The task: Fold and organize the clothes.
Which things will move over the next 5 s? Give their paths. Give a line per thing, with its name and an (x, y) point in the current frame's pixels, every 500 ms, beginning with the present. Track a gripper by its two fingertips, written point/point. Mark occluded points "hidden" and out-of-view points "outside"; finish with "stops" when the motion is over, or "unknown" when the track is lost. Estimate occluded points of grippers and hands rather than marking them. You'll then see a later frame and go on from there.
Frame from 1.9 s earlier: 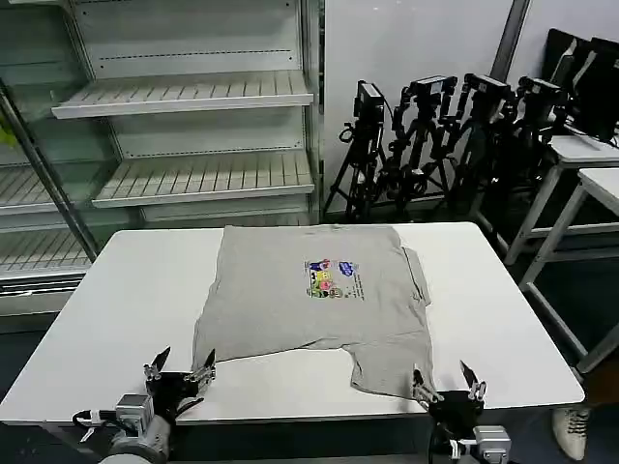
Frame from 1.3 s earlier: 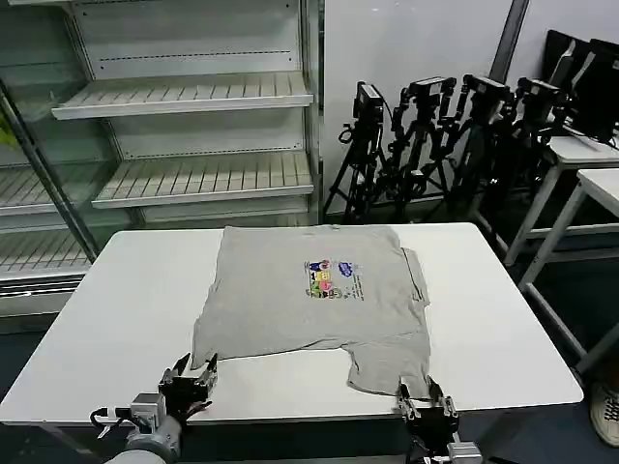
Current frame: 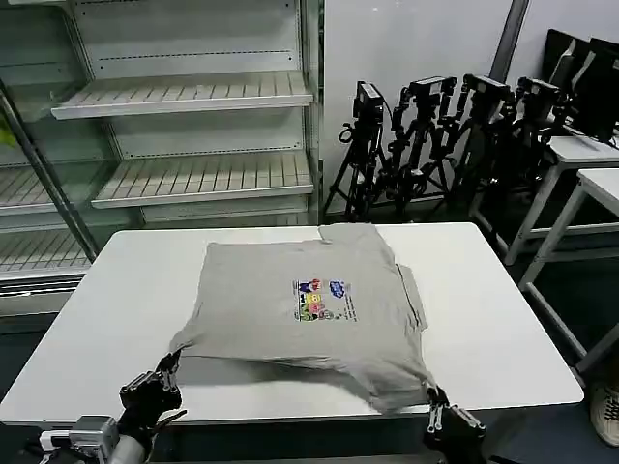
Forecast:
grey printed T-shirt: (311, 306) (314, 298) (312, 292) (311, 290) (311, 290) (310, 291) (309, 291) (308, 291) (311, 299) (319, 321) (322, 334)
robot's left gripper: (176, 347)/(177, 347) (179, 332)/(180, 332) (195, 316)/(196, 316) (204, 304)/(205, 304) (190, 299)/(224, 304) (182, 312)/(218, 316) (200, 329)/(201, 329) (200, 331)/(201, 331) (199, 335)/(199, 335) (170, 358)/(208, 358) (157, 368)/(198, 368)
robot's right gripper: (434, 369)/(434, 369) (447, 320)/(447, 320) (432, 289)/(432, 289) (405, 275)/(405, 275) (374, 278)/(404, 271) (382, 286)/(413, 280) (395, 306)/(427, 302) (407, 317)/(407, 317) (413, 323)/(413, 323) (418, 353)/(452, 349) (435, 346)/(475, 341)

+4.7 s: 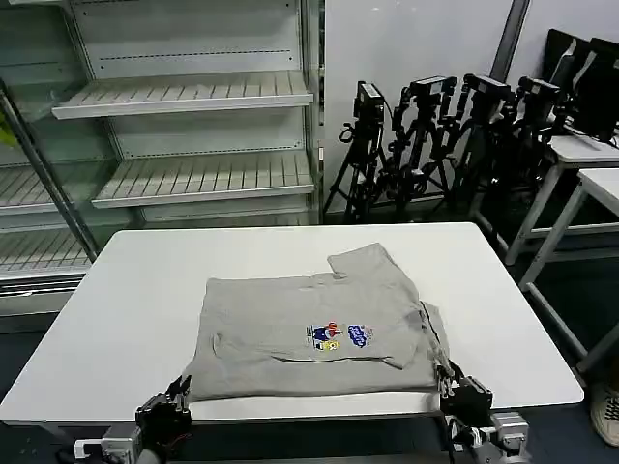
grey printed T-shirt: (322, 333) (322, 334) (322, 334) (322, 334) (321, 333) (318, 329) (316, 327) (313, 325) (313, 325) (316, 340) (320, 348)
robot's left gripper: (166, 373)/(206, 372) (151, 353)/(193, 353) (162, 298)/(200, 298) (188, 275)/(221, 276) (205, 277)/(222, 277) (217, 281)/(217, 281) (218, 285)/(218, 285) (209, 276)/(209, 276) (206, 272)/(207, 272) (210, 306)/(211, 306) (195, 329)/(230, 333)
robot's right gripper: (425, 361)/(462, 356) (435, 326)/(474, 322) (400, 271)/(434, 268) (382, 239)/(412, 236) (376, 245)/(403, 242) (383, 254)/(383, 254) (381, 253)/(381, 253) (382, 230)/(382, 230) (401, 238)/(401, 238) (419, 280)/(419, 280) (402, 314)/(436, 310)

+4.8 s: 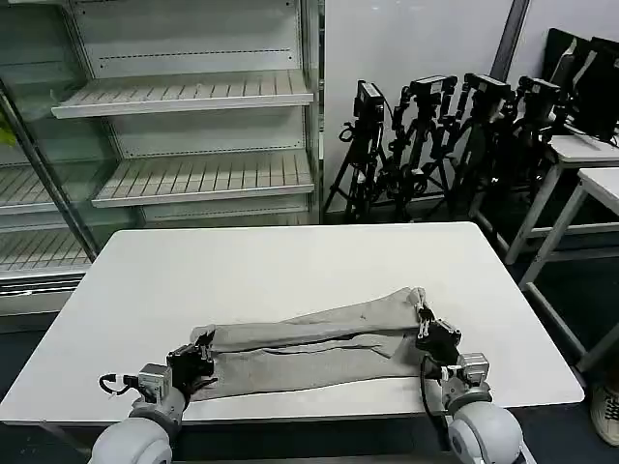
grey printed T-shirt: (319, 348) (320, 349) (320, 349) (320, 349) (319, 348) (260, 348) (259, 345) (276, 342) (291, 340) stops
robot's left gripper: (194, 324)/(229, 328) (191, 332)/(226, 334) (185, 336)/(219, 330) (213, 346)/(214, 346) (215, 350)/(215, 350) (165, 338)/(165, 337) (130, 313)/(130, 312) (226, 297)/(226, 297) (290, 309)/(304, 288) (310, 304)/(327, 286) (268, 305)/(290, 291)
robot's right gripper: (403, 304)/(436, 300) (410, 318)/(445, 315) (426, 329)/(465, 327) (433, 336)/(472, 334) (436, 336)/(477, 335) (439, 337)/(480, 336) (435, 340)/(475, 340) (440, 349)/(482, 349) (442, 352)/(483, 353) (440, 349)/(480, 350) (431, 346)/(471, 346)

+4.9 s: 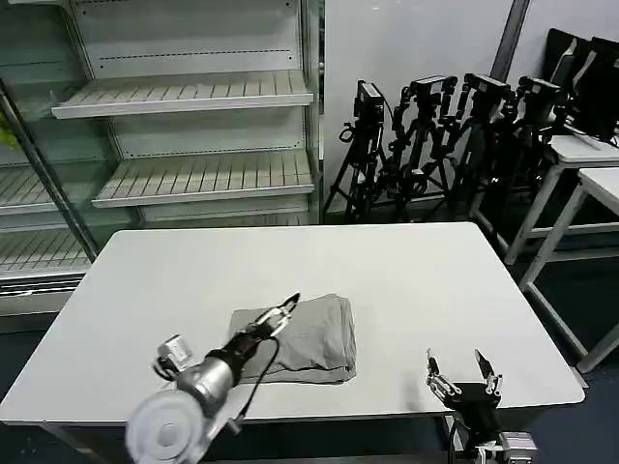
grey printed T-shirt: (292, 342) (292, 342) (292, 342) (293, 342) (294, 342) (281, 339) (208, 327) (149, 309) (221, 303) (299, 295) (320, 301)
robot's left gripper: (283, 303)/(303, 289) (224, 321)/(247, 309) (224, 334)/(245, 321) (238, 337)/(257, 325) (250, 327)/(250, 326) (253, 322)/(253, 322) (226, 313)/(226, 313) (120, 280)/(121, 279) (228, 280)/(228, 280) (325, 276)/(352, 271) (337, 255)/(367, 253)
robot's right gripper: (434, 347)/(474, 347) (429, 347)/(468, 346) (435, 347)/(475, 346) (437, 345)/(477, 344) (436, 344)/(476, 344) (436, 343)/(476, 342) (435, 339)/(475, 339) (428, 332)/(467, 331) (431, 332)/(472, 331) (434, 336)/(475, 335) (438, 328)/(480, 327)

